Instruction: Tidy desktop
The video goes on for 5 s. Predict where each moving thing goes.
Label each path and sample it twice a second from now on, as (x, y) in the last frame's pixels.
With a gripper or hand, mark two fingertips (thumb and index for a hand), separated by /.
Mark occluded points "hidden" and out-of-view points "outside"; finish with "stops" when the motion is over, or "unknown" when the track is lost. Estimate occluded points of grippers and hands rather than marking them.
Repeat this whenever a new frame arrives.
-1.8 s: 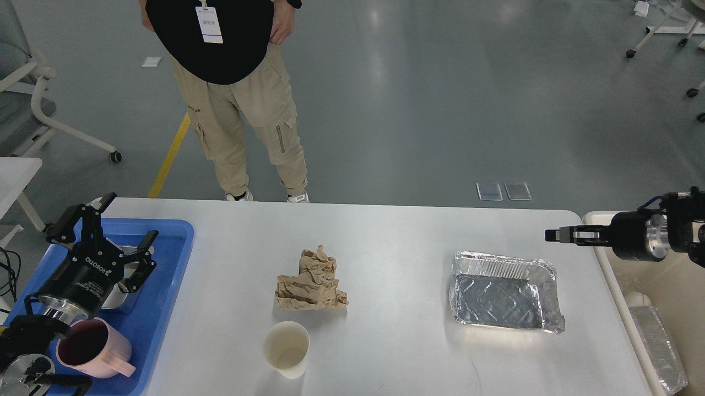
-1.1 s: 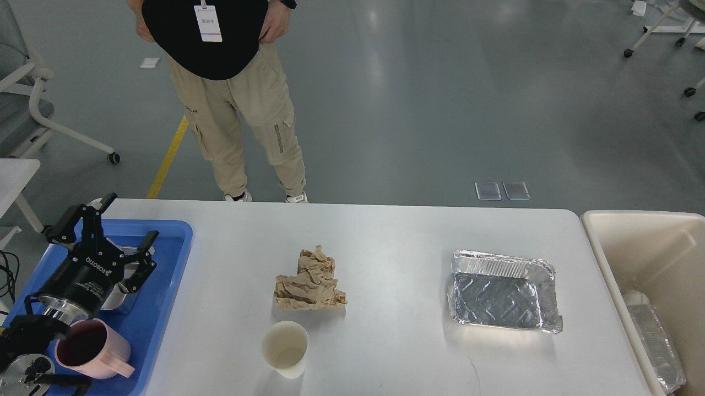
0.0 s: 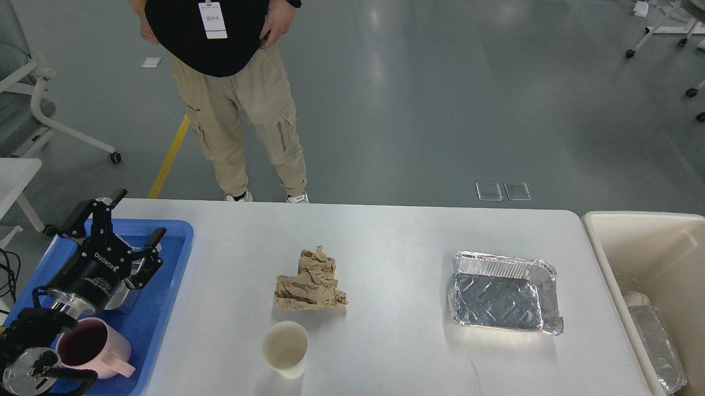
robot's left gripper: (128, 191)/(163, 226) (132, 192)/(166, 227) (139, 191)/(173, 227) (135, 190)/(168, 226) (121, 185)/(154, 221) (122, 180)/(155, 217) (124, 182)/(156, 218) (119, 181)/(151, 217) (112, 183)/(145, 219) (106, 186)/(140, 222) (105, 190)/(139, 226)
robot's right gripper: outside outside outside outside (613, 172)/(615, 210) (660, 250)/(686, 284) (618, 269)/(647, 298) (543, 312)/(577, 320) (520, 288)/(555, 292) (516, 292)/(551, 296) (514, 297)/(549, 301)

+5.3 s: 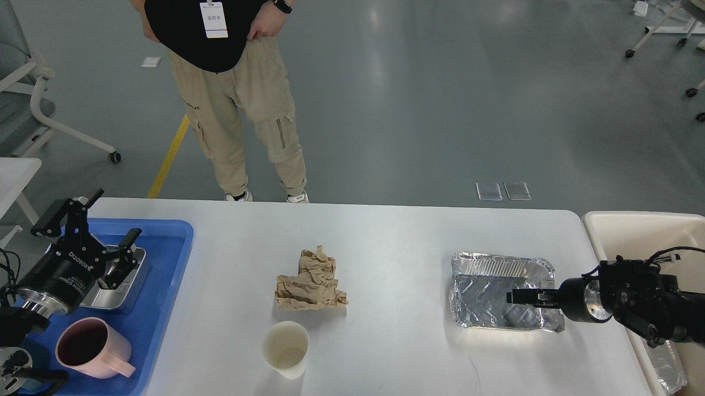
aluminum foil tray: (506, 293) (482, 295) (475, 305) (479, 293) (449, 256) (395, 218) (378, 205) (381, 196) (384, 188) (382, 182) (377, 173)
hand on the left: (150, 27)/(156, 41) (136, 22)/(144, 34) (141, 46)/(143, 61) (172, 64)/(168, 74) (191, 35)/(194, 45) (201, 17)/(207, 29) (185, 18)/(190, 31) stops
hand on the right: (252, 27)/(248, 38) (257, 16)/(256, 25) (270, 38)/(274, 50) (279, 54)/(287, 65) (277, 31)/(281, 40) (268, 7)/(267, 18) (253, 1)/(248, 16) stops
robot's left gripper: (105, 190)/(138, 226) (102, 191)/(136, 227) (97, 187)/(133, 223) (98, 186)/(133, 222) (98, 186)/(133, 222) (96, 183)/(130, 220) (99, 184)/(130, 221) (107, 185)/(131, 223) (142, 189)/(149, 226) (112, 202)/(86, 228) (136, 229)/(93, 221)
robot's right gripper: (506, 297)/(536, 300) (505, 300)/(509, 300) (506, 302)/(506, 302) (510, 292)/(510, 292) (495, 229)/(495, 229) (426, 211)/(426, 211) (413, 198)/(413, 198) (413, 190)/(413, 190) (427, 191)/(427, 191) (424, 188)/(424, 188) (418, 177)/(418, 177)

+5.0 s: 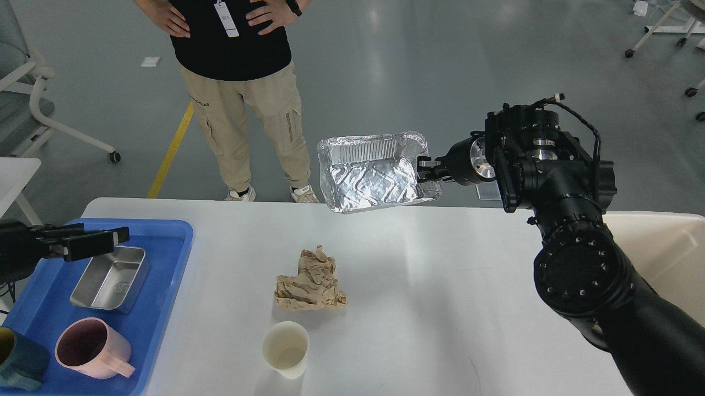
aluminum foil tray: (377, 173) (371, 172) (363, 176) (363, 173) (363, 173) (364, 172) (368, 168) (384, 174) (402, 184) (401, 198) (394, 192)
white paper cup: (286, 350) (286, 350) (286, 350) (286, 350) (286, 350) (283, 350) (277, 360) (267, 345) (247, 334) (253, 281) (281, 126)
hand on the right: (250, 1)/(246, 17) (249, 1)/(246, 17) (249, 1)/(246, 17) (237, 4)/(233, 20) (168, 18)/(166, 35) (128, 15)/(128, 32) stops
robot's left gripper: (134, 229)/(92, 223) (163, 233)/(124, 223) (172, 233)/(135, 223) (233, 282)/(206, 262) (271, 314)/(253, 285) (280, 331)/(276, 320) (278, 345)/(278, 345) (266, 317)/(265, 316) (250, 315)/(250, 314) (255, 256)/(255, 255) (270, 119)/(269, 118)
robot's right gripper: (418, 177)/(418, 177) (412, 179)/(412, 179) (402, 183)/(402, 183) (403, 179)/(403, 179) (404, 179)/(404, 179) (403, 177)/(403, 177) (405, 173)/(405, 173) (432, 179)/(432, 179) (444, 188)/(444, 188) (437, 198)/(437, 198) (429, 191)/(429, 191)

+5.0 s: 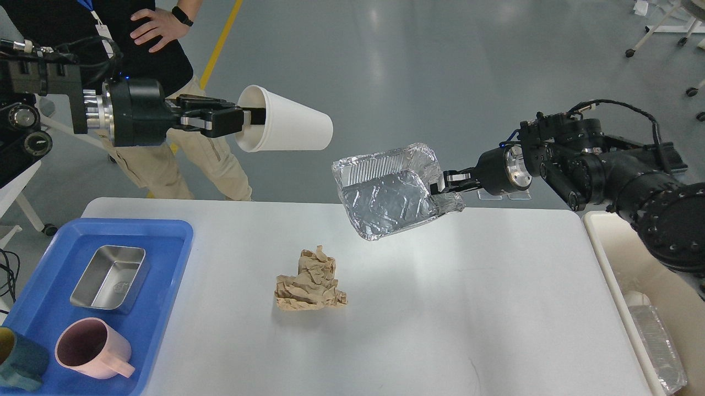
aluminum foil tray: (393, 191) (410, 188) (411, 196) (421, 196) (438, 200) (443, 207) (451, 222) (459, 241) (470, 256) (474, 260) (472, 265)
white paper cup: (282, 120) (340, 146) (379, 158) (405, 182) (413, 190) (427, 193) (454, 226) (465, 245) (478, 259) (475, 259) (471, 265)
hand on the left: outside outside outside outside outside (87, 109)/(87, 116) (79, 119)/(81, 128) (86, 117)/(86, 128) stops
hand on the right: (131, 17)/(130, 35) (130, 17)/(129, 35) (151, 58)/(162, 72) (196, 82)/(211, 92) (225, 84)/(244, 99) (214, 89)/(224, 98) (211, 86)/(220, 98) (214, 80)/(223, 95) (221, 79)/(229, 96) (224, 86)/(232, 101) (228, 97)/(236, 108)
robot's left gripper: (271, 114)/(270, 113) (339, 137)/(337, 137) (375, 149)/(373, 148) (397, 171)/(396, 170) (404, 179)/(402, 177) (426, 174)/(395, 159) (418, 148)/(385, 140) (406, 127)/(372, 123) (405, 127)/(371, 123) (392, 144)/(360, 138) (241, 140)/(214, 154)
robot's right gripper: (429, 191)/(429, 191) (443, 189)/(443, 189) (441, 196)/(441, 196) (453, 196)/(453, 196) (469, 202)/(469, 202) (473, 208)/(473, 208) (481, 226)/(481, 226) (490, 234)/(490, 234) (505, 249)/(505, 249) (506, 249)/(506, 249) (505, 256)/(505, 256)

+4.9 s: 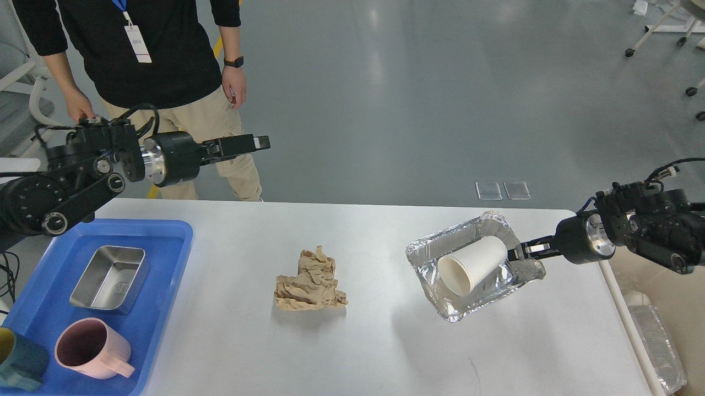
aluminum foil tray: (473, 265) (471, 263) (470, 263) (466, 262) (463, 261) (453, 260) (450, 255) (454, 250) (459, 251) (461, 256) (457, 266)
white paper cup: (471, 265) (470, 266) (469, 266) (467, 268) (463, 265) (455, 266) (455, 264) (461, 260) (465, 261) (465, 266) (460, 276)
crumpled brown paper: (312, 283) (312, 283) (312, 283) (312, 283) (312, 283) (312, 283) (313, 283) (318, 281) (319, 286) (304, 254) (304, 206)
hand on the left: (91, 116)/(87, 126) (97, 121)/(97, 131) (99, 120)/(97, 130) (100, 119)/(98, 129) (99, 117)/(97, 127) (96, 117)/(94, 126) (94, 117)/(92, 126) (99, 118)/(98, 128) (103, 119)/(101, 129) (102, 118)/(100, 128) (98, 98)/(98, 113)
hand on the right: (228, 97)/(236, 108) (229, 98)/(236, 109) (231, 98)/(237, 109) (230, 98)/(236, 109) (231, 97)/(236, 107) (229, 97)/(234, 108) (231, 98)/(238, 110) outside outside (183, 88)/(196, 91) (194, 42)/(202, 60)
robot's left gripper: (262, 139)/(234, 148) (191, 206)/(163, 230) (119, 294)/(81, 320) (137, 281)/(96, 285) (206, 270)/(173, 246) (287, 270)/(262, 241) (316, 294)/(297, 264) (326, 296)/(314, 278) (317, 291)/(317, 291) (296, 257)/(296, 257) (301, 188)/(301, 187)
robot's right gripper: (505, 256)/(505, 256) (503, 255)/(503, 255) (502, 254)/(502, 254) (498, 253)/(498, 253) (495, 251)/(495, 251) (483, 249)/(483, 249) (483, 245)/(483, 245) (487, 241)/(487, 241) (491, 243)/(491, 243) (492, 247)/(492, 247) (486, 259)/(486, 259)

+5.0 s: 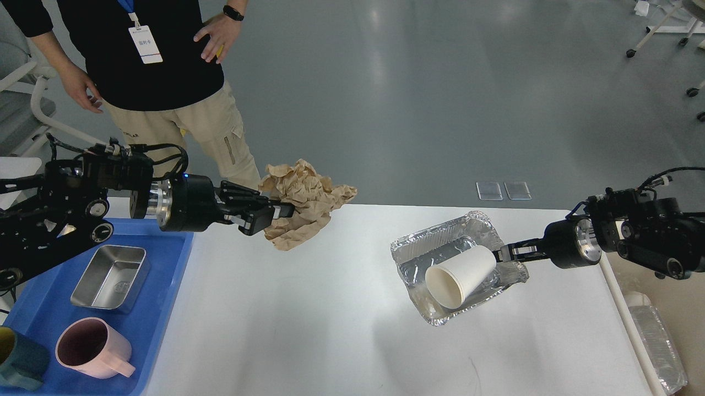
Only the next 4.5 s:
aluminum foil tray: (457, 266) (449, 265) (442, 263) (437, 261) (437, 260) (446, 235) (527, 185) (649, 196) (684, 238) (669, 265)
white paper cup: (459, 276) (453, 275) (446, 273) (448, 272) (452, 271) (458, 252) (533, 206) (647, 211) (682, 255) (676, 284)
crumpled brown paper: (304, 204) (359, 218) (413, 233) (432, 234) (428, 237) (436, 212) (530, 159) (665, 168) (691, 207) (679, 236)
hand on the left: (98, 97)/(98, 112) (116, 64)/(118, 81) (134, 31)/(139, 49) (155, 10)/(162, 28) (185, 10)/(190, 27) (210, 7)/(214, 25) (201, 11)/(205, 30) stops
hand on the right: (195, 38)/(203, 58) (203, 28)/(206, 45) (211, 17)/(209, 32) (225, 1)/(220, 9) (255, 0)/(251, 11) (281, 1)/(277, 14) (272, 1)/(269, 15) (270, 0)/(267, 12) (271, 0)/(266, 13) (266, 5)/(262, 22)
robot's left gripper: (303, 184)/(302, 183) (375, 180)/(375, 180) (411, 240)/(409, 238) (434, 245)/(408, 220) (374, 174)/(346, 171) (202, 35)/(212, 74) (134, 53)/(161, 95) (124, 117)/(153, 154) stops
robot's right gripper: (486, 259)/(486, 259) (468, 253)/(468, 253) (465, 251)/(465, 251) (464, 249)/(464, 249) (467, 247)/(467, 247) (475, 232)/(475, 232) (560, 206)/(560, 206) (656, 233)/(656, 233) (695, 287)/(695, 287) outside

